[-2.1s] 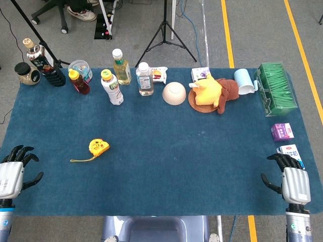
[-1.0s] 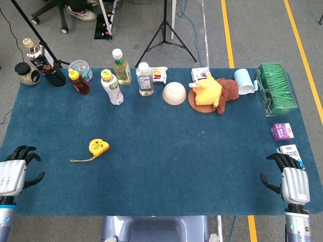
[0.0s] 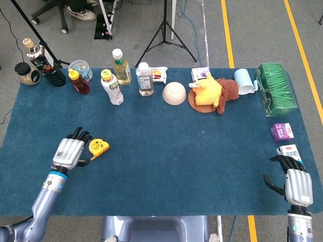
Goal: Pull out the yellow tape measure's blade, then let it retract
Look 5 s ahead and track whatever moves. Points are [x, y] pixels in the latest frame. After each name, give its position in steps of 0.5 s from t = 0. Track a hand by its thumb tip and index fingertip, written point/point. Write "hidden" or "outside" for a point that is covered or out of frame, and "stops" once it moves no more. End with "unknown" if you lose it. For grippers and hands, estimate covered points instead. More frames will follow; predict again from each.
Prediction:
yellow tape measure: [98, 147] [98, 147] [98, 146] [97, 144] [97, 144] [97, 143] [99, 142] [106, 139] [123, 138] [141, 138] [151, 138]
left robot hand: [89, 159]/[92, 138] [99, 158]/[103, 131] [96, 155]/[99, 128] [92, 152]/[97, 125] [94, 153]/[100, 129] [94, 153]/[101, 132] [97, 151]/[104, 134] [104, 148]/[112, 131] [120, 147]/[130, 130] [137, 147]/[149, 130] [147, 146]/[158, 130]
right robot hand: [264, 175]/[270, 159] [268, 176]/[274, 161] [269, 177]/[275, 162] [269, 177]/[275, 162] [270, 178]/[277, 163] [271, 179]/[279, 164] [273, 179]/[280, 163] [267, 175]/[274, 160] [251, 167]/[255, 151] [228, 162]/[231, 141] [203, 159]/[205, 135]

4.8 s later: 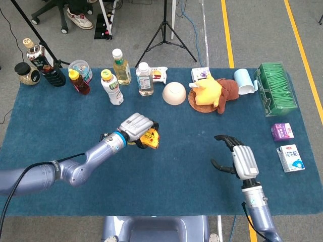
yellow tape measure: [150, 138] [153, 137] [153, 134] [155, 136] [158, 137] [159, 138] [161, 138] [161, 140] [161, 140] [159, 140] [157, 139]
left robot hand: [145, 147]/[157, 131] [149, 145]/[160, 129] [150, 143]/[158, 126] [151, 145]/[160, 128] [155, 146]/[163, 129] [156, 147]/[163, 130] [159, 148]/[165, 130] [159, 149]/[165, 132] [158, 150]/[164, 132] [156, 149]/[162, 132] [155, 149]/[160, 131]
right robot hand: [212, 160]/[215, 137] [189, 159]/[192, 131] [174, 156]/[177, 127] [168, 155]/[172, 127] [169, 152]/[175, 124] [168, 151]/[176, 121] [167, 150]/[174, 120] [166, 149]/[174, 120] [166, 149]/[174, 120] [169, 144]/[175, 121] [172, 141]/[173, 127]

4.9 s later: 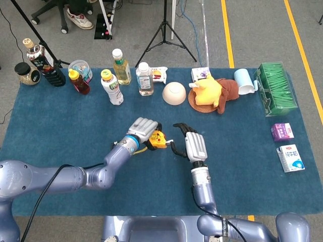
yellow tape measure: [157, 139] [157, 138] [156, 138] [150, 136] [140, 135] [129, 135] [118, 136] [112, 138] [110, 138] [115, 138] [129, 137]
left robot hand: [155, 149]/[160, 131] [155, 148]/[160, 130] [153, 147]/[159, 129] [148, 145]/[153, 128] [138, 144]/[144, 127] [126, 144]/[132, 127] [115, 146]/[121, 128] [109, 148]/[116, 130] [106, 147]/[113, 130] [112, 146]/[119, 130] [126, 146]/[132, 129]
right robot hand: [172, 142]/[173, 126] [173, 141]/[174, 135] [175, 140]/[175, 138] [179, 139]/[179, 137] [187, 137]/[187, 135] [196, 135]/[196, 133] [208, 133]/[208, 131] [211, 132]/[211, 130] [214, 132]/[214, 129] [210, 132]/[210, 130] [194, 134]/[194, 132]

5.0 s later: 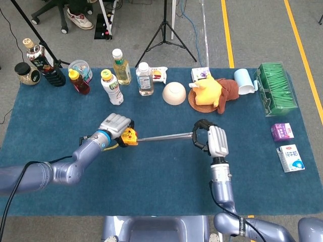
yellow tape measure: [129, 137] [140, 136] [143, 136] [144, 137] [134, 132] [114, 135] [108, 142] [109, 143] stops
left robot hand: [126, 146]/[132, 129] [137, 145]/[143, 127] [141, 145]/[146, 127] [141, 145]/[148, 128] [130, 141]/[137, 124] [110, 145]/[118, 127] [104, 152]/[112, 133] [84, 144]/[86, 128] [59, 141]/[56, 131] [34, 157]/[28, 154] [32, 165]/[27, 163]
right robot hand: [194, 134]/[194, 132] [180, 137]/[179, 135] [174, 141]/[177, 127] [170, 146]/[176, 119] [180, 146]/[186, 119] [196, 144]/[201, 123] [205, 142]/[209, 122] [217, 142]/[221, 125] [232, 142]/[236, 130] [250, 152]/[253, 144] [252, 160]/[255, 152]

